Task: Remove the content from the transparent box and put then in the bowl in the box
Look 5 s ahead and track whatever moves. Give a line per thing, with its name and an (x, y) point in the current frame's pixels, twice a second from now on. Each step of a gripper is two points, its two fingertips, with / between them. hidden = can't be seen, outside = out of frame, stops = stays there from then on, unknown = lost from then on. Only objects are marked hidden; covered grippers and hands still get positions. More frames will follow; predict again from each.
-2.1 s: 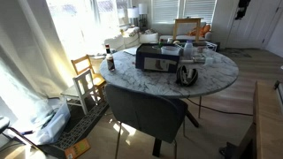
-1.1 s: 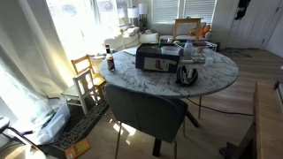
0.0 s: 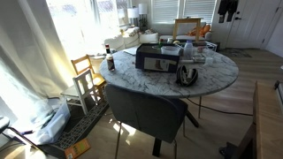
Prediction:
gripper: (229, 22)/(222, 23) (216, 29)/(207, 30) (209, 39)/(198, 41) (204, 47)/(193, 50) (204, 51)/(193, 54) (200, 54)/(194, 56) (197, 55)/(190, 56) (196, 57)/(191, 58) stops

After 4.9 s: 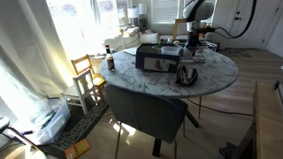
clear packet with colorful contents: (199, 58) (199, 58) (199, 58) (199, 58) (199, 55) (195, 46) (190, 32) (184, 25) (177, 29) (175, 38) (173, 46)
gripper: (194, 56)/(194, 56) (196, 57)/(192, 58) (198, 57)/(194, 58) (198, 58)/(197, 58) (197, 56)/(197, 56) (194, 41)/(194, 41) (193, 24)/(193, 24) (187, 16)/(187, 16) (181, 23)/(180, 23) (178, 34)/(178, 34) (175, 42)/(175, 42)

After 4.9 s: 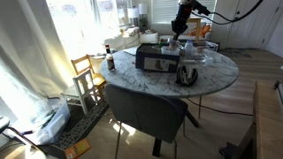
clear packet with colorful contents: (173, 45) (171, 49) (171, 50) stops
gripper: (176, 41)/(175, 41) (175, 47)/(175, 47) (176, 44)/(172, 43) (190, 32)/(182, 32) (204, 32)/(194, 34) (208, 38)/(198, 41) (204, 44)/(194, 47) (200, 49)/(190, 52) (197, 52)/(188, 56) (194, 55)/(190, 57) (191, 55)/(191, 55)

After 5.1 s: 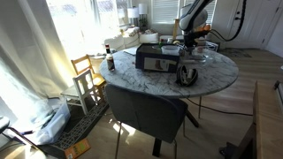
silvery plastic packet: (196, 58) (193, 49) (190, 40) (186, 33) (178, 30) (175, 33) (176, 37) (175, 38) (172, 37) (171, 37) (172, 40)
gripper: (191, 55)/(191, 55) (188, 47)/(188, 47) (189, 36)/(189, 36) (186, 25)/(186, 25) (178, 21)/(178, 21) (175, 25)/(175, 25) (174, 30)/(174, 30) (172, 31)/(172, 31) (171, 31)/(170, 31) (171, 30)/(171, 30) (173, 32)/(173, 32)

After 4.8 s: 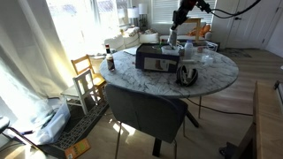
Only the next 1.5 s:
silvery plastic packet: (172, 38) (172, 43) (171, 47) (171, 49)
gripper: (173, 31)/(173, 31) (175, 35)/(174, 34) (185, 29)/(181, 28) (217, 15)/(213, 17)

